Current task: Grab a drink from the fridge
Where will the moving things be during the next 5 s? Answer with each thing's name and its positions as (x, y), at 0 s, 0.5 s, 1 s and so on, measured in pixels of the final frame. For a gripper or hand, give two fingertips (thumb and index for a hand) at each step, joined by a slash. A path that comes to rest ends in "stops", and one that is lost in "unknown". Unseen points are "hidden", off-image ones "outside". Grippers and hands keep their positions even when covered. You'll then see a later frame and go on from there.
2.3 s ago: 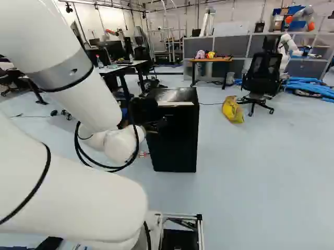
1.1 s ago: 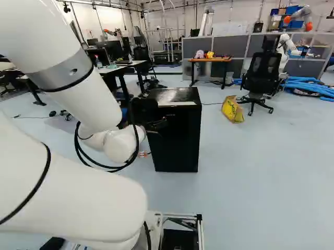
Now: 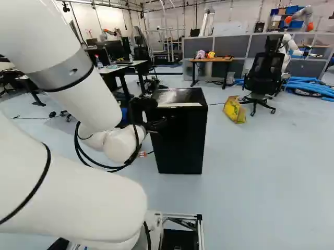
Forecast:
black mini fridge door: (180, 140) (182, 140) (186, 141) stops
robot gripper: (152, 113)/(167, 120) (152, 113)/(167, 120) (152, 113)/(167, 120) (151, 112)/(166, 120) (149, 111)/(164, 119) (145, 110)/(160, 118) (142, 111)/(158, 119) (140, 111)/(157, 120) (138, 114)/(157, 122) (138, 116)/(157, 123) (140, 116)/(158, 123)

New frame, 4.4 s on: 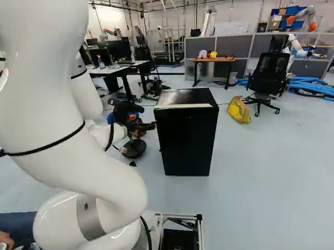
robot gripper: (137, 116)/(157, 123) (139, 116)/(158, 123) (141, 117)/(159, 123) (142, 117)/(159, 123) (143, 116)/(160, 122) (145, 114)/(161, 120) (147, 112)/(163, 119) (150, 111)/(165, 118) (152, 110)/(166, 117) stops

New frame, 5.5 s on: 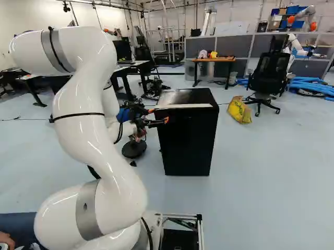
black mini fridge door: (187, 141) (187, 141) (187, 141) (187, 141) (187, 143) (187, 144) (187, 146) (187, 147) (188, 149) (189, 151) (190, 154)
robot gripper: (155, 110)/(169, 119) (156, 110)/(169, 118) (156, 109)/(169, 118) (155, 110)/(169, 120) (155, 113)/(169, 122) (155, 115)/(169, 125) (154, 117)/(169, 127) (155, 120)/(170, 131) (157, 124)/(172, 136) (161, 128)/(174, 141) (164, 132)/(176, 147)

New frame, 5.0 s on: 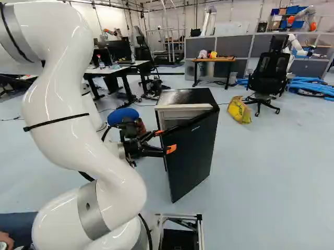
black mini fridge door: (190, 154) (194, 156) (197, 158) (200, 160) (203, 162) (206, 163) (209, 164) (213, 165) (218, 166) (225, 167) (232, 167)
robot gripper: (164, 132)/(176, 147) (171, 136)/(180, 154) (179, 139)/(182, 161) (188, 142)/(185, 166) (195, 145)/(186, 170) (202, 147)/(189, 172) (208, 147)/(192, 171) (215, 145)/(197, 167) (223, 141)/(205, 161) (231, 135)/(215, 155) (239, 129)/(225, 149)

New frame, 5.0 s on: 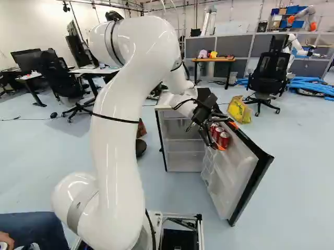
black mini fridge door: (232, 167) (237, 166) (242, 164) stops
white game controller: (2, 248) (2, 248) (2, 248) (2, 248) (2, 248) (1, 248) (0, 244) (3, 232) (7, 213) (7, 200) (6, 196)
robot gripper: (239, 129)/(225, 149) (238, 124)/(230, 146) (235, 120)/(233, 143) (224, 117)/(227, 139) (212, 114)/(222, 134) (196, 115)/(211, 131) (183, 116)/(201, 129) (176, 119)/(194, 128) (175, 122)/(192, 131) (175, 125)/(191, 134) (176, 126)/(191, 135)
hand on the left: (1, 244)/(11, 249) (1, 244)/(10, 249) (1, 244)/(10, 249) (1, 244)/(10, 249) (1, 244)/(10, 249) (0, 243)/(8, 249) (0, 239)/(5, 246) (2, 225)/(10, 232) (5, 206)/(17, 210) (4, 195)/(15, 199) (3, 191)/(14, 195)
hand on the right: outside outside outside outside outside outside outside outside (1, 219)/(16, 219) (1, 205)/(17, 204) (1, 200)/(16, 200)

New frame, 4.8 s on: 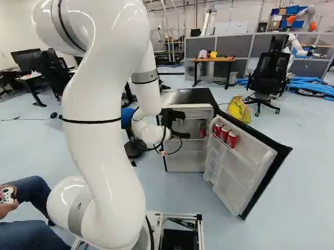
robot gripper: (175, 126)/(190, 135) (176, 127)/(191, 136) (177, 128)/(191, 137) (178, 129)/(192, 137) (180, 130)/(193, 138) (182, 131)/(196, 139) (185, 132)/(198, 141) (187, 133)/(200, 142) (189, 132)/(201, 141) (191, 131)/(203, 140) (193, 131)/(205, 139)
hand on the left: (4, 192)/(15, 195) (3, 190)/(14, 194) (3, 189)/(13, 193) (2, 188)/(13, 192) (2, 188)/(13, 192) (2, 188)/(13, 192) (4, 189)/(14, 192) (8, 190)/(20, 191) stops
hand on the right: (1, 201)/(17, 201) (1, 199)/(16, 199) (1, 198)/(16, 197) (1, 196)/(15, 195) (1, 196)/(15, 195) (1, 196)/(15, 195) (2, 196)/(16, 197) (6, 195)/(21, 197) stops

